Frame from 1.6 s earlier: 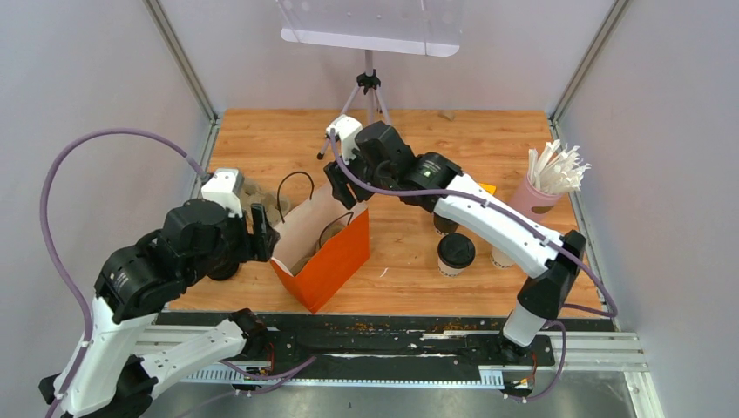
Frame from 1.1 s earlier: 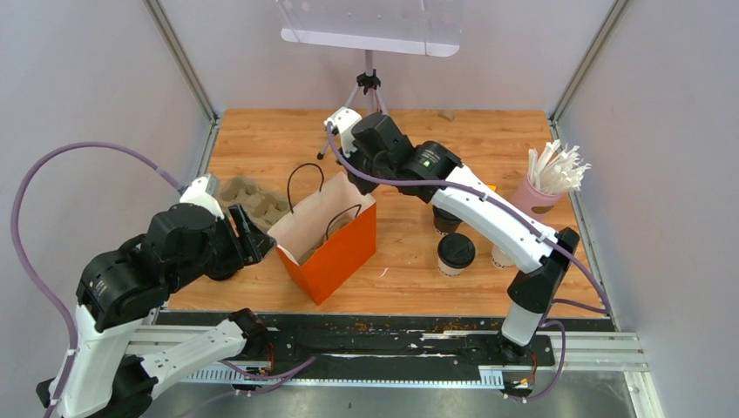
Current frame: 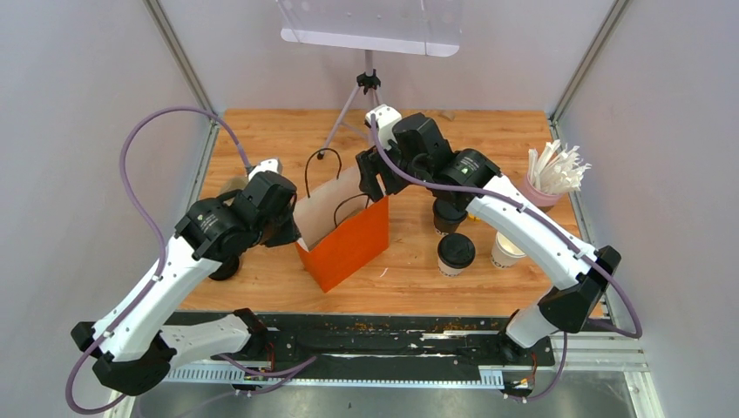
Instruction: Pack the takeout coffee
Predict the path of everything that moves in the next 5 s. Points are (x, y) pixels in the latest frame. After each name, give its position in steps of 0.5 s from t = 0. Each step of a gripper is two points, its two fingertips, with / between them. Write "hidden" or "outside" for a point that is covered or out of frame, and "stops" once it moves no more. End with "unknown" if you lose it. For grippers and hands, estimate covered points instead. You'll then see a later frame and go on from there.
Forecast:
robot's left gripper: (293, 232)/(296, 231) (295, 219)/(295, 219) (301, 211)/(301, 211) (302, 208)/(302, 208) (291, 207)/(309, 206) (266, 209)/(305, 207) (267, 223)/(304, 222) stops
robot's right gripper: (362, 186)/(384, 171) (371, 186)/(383, 178) (381, 204)/(392, 198) (379, 209)/(389, 207) (394, 193)/(430, 181) (444, 210)/(480, 199) (442, 206)/(471, 192) (439, 207)/(465, 190) (438, 212)/(462, 195) stops

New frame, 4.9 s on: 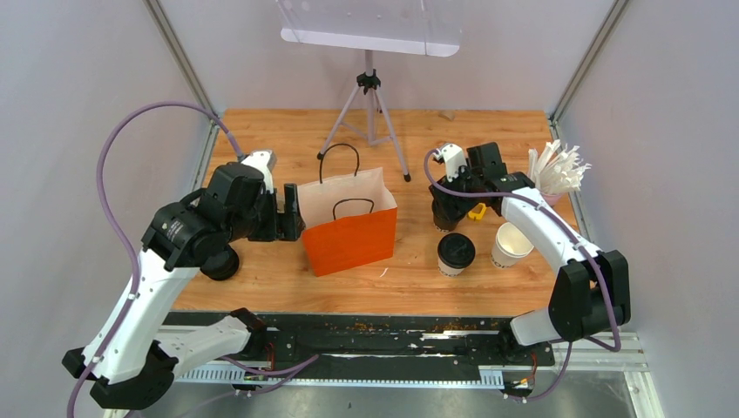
dark coffee cup with black lid: (448, 211) (448, 211) (449, 211) (449, 210) (450, 210) (450, 209) (451, 209) (453, 199) (449, 178) (431, 173) (396, 186)
robot's left gripper: (268, 225)/(303, 226) (269, 225)/(303, 226) (270, 225)/(304, 226) (270, 225)/(304, 226) (270, 225)/(304, 226) (270, 225)/(304, 226) (268, 225)/(301, 225) (271, 217)/(303, 215) (280, 210)/(307, 208) (295, 211)/(299, 211) (310, 215)/(310, 215)
robot's right gripper: (439, 212)/(460, 196) (440, 211)/(460, 195) (439, 210)/(461, 193) (438, 205)/(465, 187) (440, 207)/(465, 190) (440, 205)/(463, 191) (441, 205)/(462, 192) (444, 197)/(467, 183) (447, 168)/(473, 152) (436, 175)/(462, 157) (403, 191)/(424, 166)

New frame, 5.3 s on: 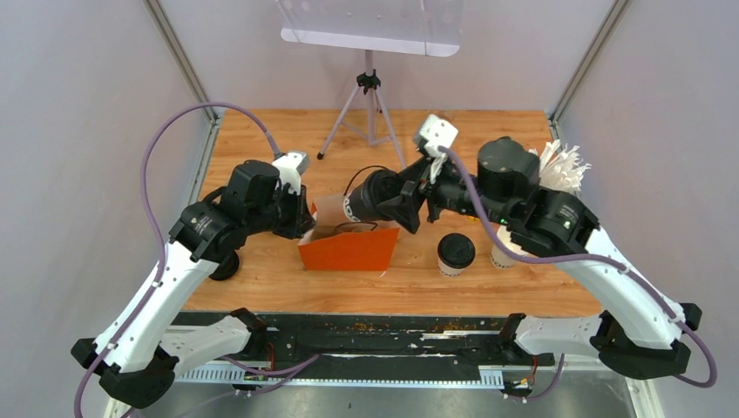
orange paper bag: (349, 233) (340, 234) (338, 234) (332, 240) (336, 237) (343, 233) (345, 228) (344, 229) (342, 238) (340, 239) (337, 235)
dark coffee cup with black lid: (372, 197) (349, 211) (343, 231) (339, 244) (339, 238) (345, 229) (355, 220) (350, 228) (348, 239) (343, 244) (335, 240)
robot's left gripper: (315, 224)/(315, 224) (295, 217)/(303, 219) (269, 225)/(292, 228) (269, 231)/(290, 233) (294, 227)/(294, 227) (305, 225)/(305, 225) (307, 227)/(307, 227) (301, 222)/(311, 226) (285, 238)/(302, 241) (292, 251)/(302, 253) (296, 250)/(296, 250)
robot's right gripper: (379, 205)/(397, 176) (353, 223)/(367, 191) (343, 245)/(350, 210) (339, 261)/(344, 225) (340, 253)/(346, 218) (342, 240)/(350, 205) (351, 229)/(359, 195) (354, 245)/(358, 211) (351, 265)/(351, 232) (342, 268)/(341, 236) (335, 261)/(332, 230)

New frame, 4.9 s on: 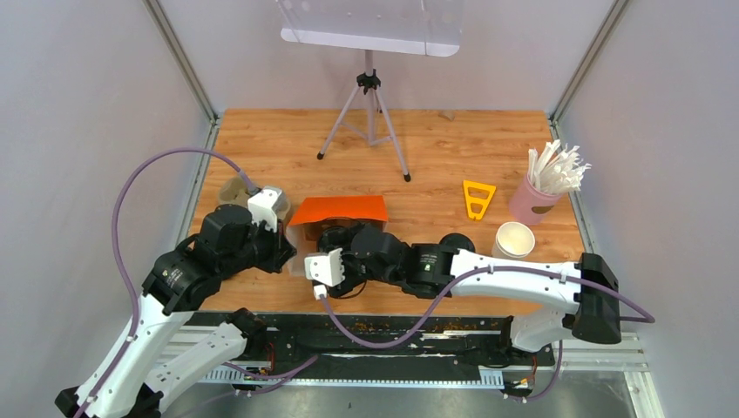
dark coffee cup with black lid: (336, 241) (331, 232) (334, 230) (337, 231) (335, 234) (328, 239) (323, 240) stops
robot's left gripper: (296, 251)/(296, 251) (296, 245)/(296, 245) (266, 237)/(284, 240) (289, 238)/(291, 239) (301, 247)/(301, 247) (302, 248)/(302, 248) (301, 250)/(301, 250) (300, 251)/(300, 251) stops
robot's right gripper: (336, 264)/(333, 232) (331, 256)/(327, 225) (333, 253)/(331, 221) (337, 254)/(336, 222) (336, 257)/(332, 225) (331, 258)/(322, 230) (327, 259)/(315, 233) (326, 253)/(314, 229) (324, 250)/(313, 227) (321, 251)/(311, 227) (325, 260)/(314, 235)

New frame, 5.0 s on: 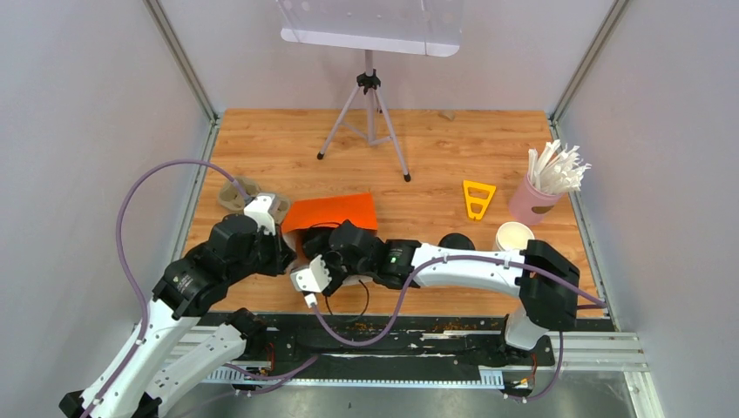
dark coffee cup with black lid: (320, 242) (314, 241) (315, 239) (313, 237) (312, 237) (312, 235) stops
robot's right gripper: (324, 260)/(314, 235) (316, 256)/(308, 231) (317, 253)/(309, 227) (318, 253)/(309, 228) (317, 253)/(308, 228) (318, 250)/(310, 226) (317, 249)/(308, 223) (318, 251)/(309, 218) (321, 250)/(314, 216) (319, 244)/(315, 226) (304, 238)/(303, 231)

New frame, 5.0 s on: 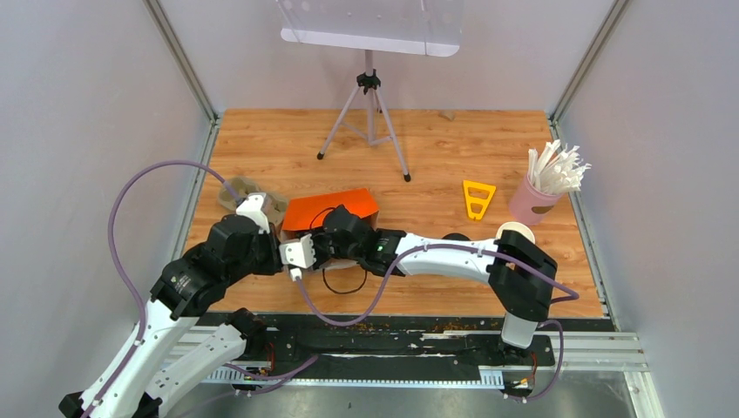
robot's left gripper: (290, 254)/(290, 254) (292, 252)/(292, 252) (292, 253)/(292, 253) (294, 251)/(294, 251) (295, 249)/(295, 249) (297, 246)/(297, 246) stops
robot's right gripper: (304, 238)/(302, 231) (303, 233)/(302, 227) (306, 231)/(306, 225) (314, 235)/(314, 224) (337, 266)/(336, 237) (366, 268)/(375, 228) (396, 198)/(433, 177) (440, 222)/(477, 219) (444, 245)/(479, 245) (440, 248)/(474, 247) (440, 247)/(472, 245)

